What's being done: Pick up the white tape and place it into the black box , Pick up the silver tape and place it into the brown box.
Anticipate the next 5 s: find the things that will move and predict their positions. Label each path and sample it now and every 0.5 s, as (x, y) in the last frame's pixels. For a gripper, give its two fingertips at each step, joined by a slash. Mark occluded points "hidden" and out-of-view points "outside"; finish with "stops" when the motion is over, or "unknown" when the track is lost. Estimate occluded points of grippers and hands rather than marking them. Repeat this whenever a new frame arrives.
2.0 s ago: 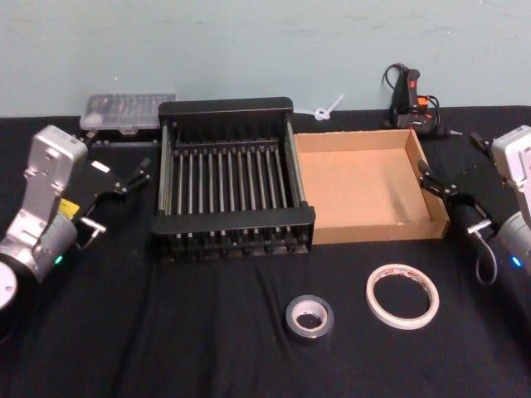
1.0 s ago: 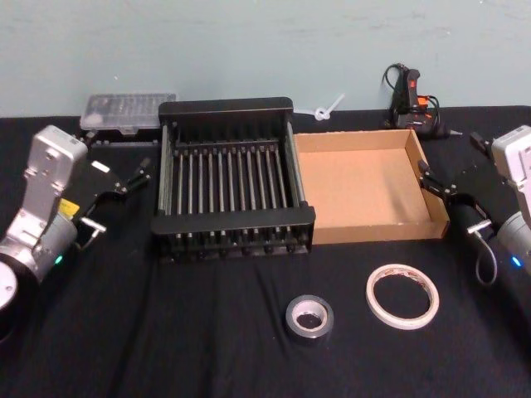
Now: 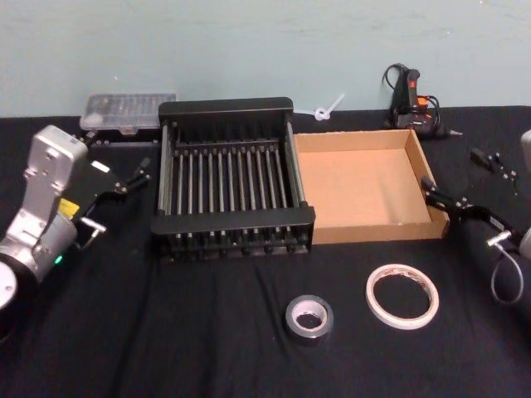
white tape roll: (402, 297) (402, 297) (402, 297) (402, 297) (402, 297) (402, 297) (402, 297) (402, 297) (402, 297) (402, 299) (400, 285)
robot's right gripper: (423, 177)/(470, 154) (412, 229)/(455, 204) (403, 270)/(443, 243) (402, 279)/(441, 254) (401, 283)/(439, 259) (399, 287)/(437, 263) (399, 288)/(437, 263) (401, 285)/(434, 264) (410, 279)/(425, 270) (418, 277)/(422, 274) (417, 267)/(422, 264)

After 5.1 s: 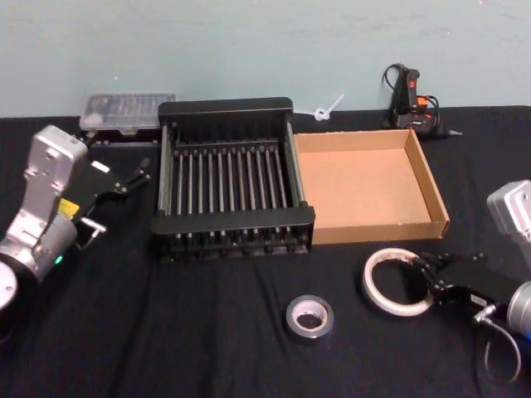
white tape roll: (399, 282) (379, 223) (341, 181) (297, 157) (262, 153) (259, 160) (261, 190) (261, 197) stops
robot's right gripper: (416, 260)/(420, 257) (398, 199)/(403, 196) (357, 152)/(361, 149) (311, 132)/(315, 129) (272, 130)/(277, 126) (273, 129)/(277, 126) (264, 135)/(283, 119) (259, 142)/(294, 112) (288, 148)/(325, 115) (318, 193)/(353, 155) (314, 266)/(344, 229)

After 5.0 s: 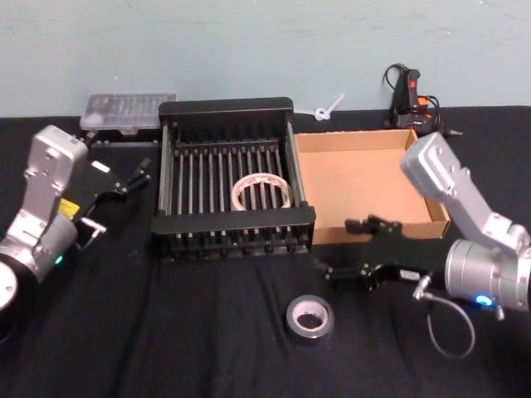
silver tape roll: (309, 320) (309, 320) (309, 320) (309, 320) (309, 320) (309, 320) (312, 318) (316, 316) (324, 290) (345, 233) (370, 183)
robot's right gripper: (314, 266)/(344, 229) (308, 298)/(335, 260) (305, 311)/(332, 272) (303, 315)/(330, 276) (304, 315)/(330, 276) (304, 313)/(329, 277) (310, 304)/(323, 285) (316, 298)/(321, 292) (323, 282)/(327, 277) (352, 204)/(358, 200) (378, 167)/(384, 164)

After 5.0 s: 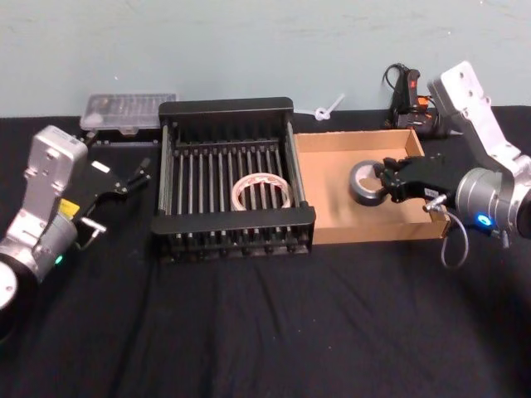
silver tape roll: (370, 183) (379, 177) (380, 184) (379, 198) stops
robot's right gripper: (378, 167)/(384, 164) (388, 162)/(394, 159) (386, 162)/(394, 159) (375, 167)/(401, 155) (368, 171)/(408, 152) (384, 146)/(427, 127) (402, 136)/(450, 110) (400, 169)/(445, 144) stops

